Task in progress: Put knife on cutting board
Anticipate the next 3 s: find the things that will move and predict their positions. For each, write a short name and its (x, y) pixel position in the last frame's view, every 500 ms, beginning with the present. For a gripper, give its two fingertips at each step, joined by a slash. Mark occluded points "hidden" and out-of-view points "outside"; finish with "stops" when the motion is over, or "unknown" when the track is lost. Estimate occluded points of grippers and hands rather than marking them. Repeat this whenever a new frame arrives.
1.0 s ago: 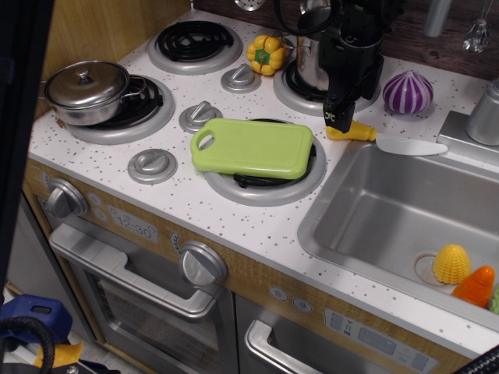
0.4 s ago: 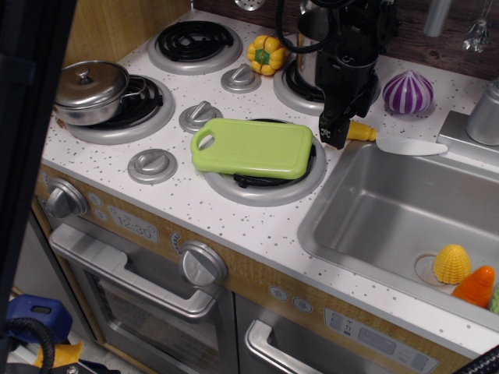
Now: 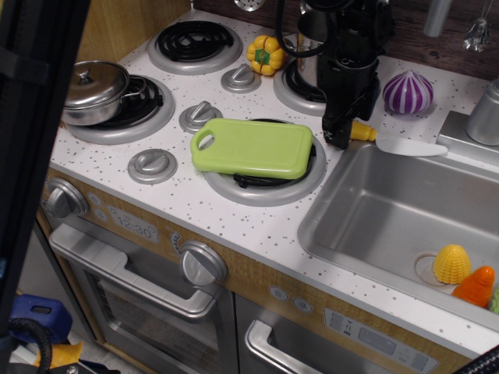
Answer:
toy knife with yellow handle: (388, 140) (389, 142) (385, 129) (349, 123) (299, 133) (286, 139) (273, 146)
black robot gripper: (339, 147)/(365, 119) (345, 141)/(358, 123) (343, 124)/(353, 108) (303, 114)/(314, 98) (253, 125)/(264, 110) (241, 135)/(252, 119) (229, 145)/(240, 129)

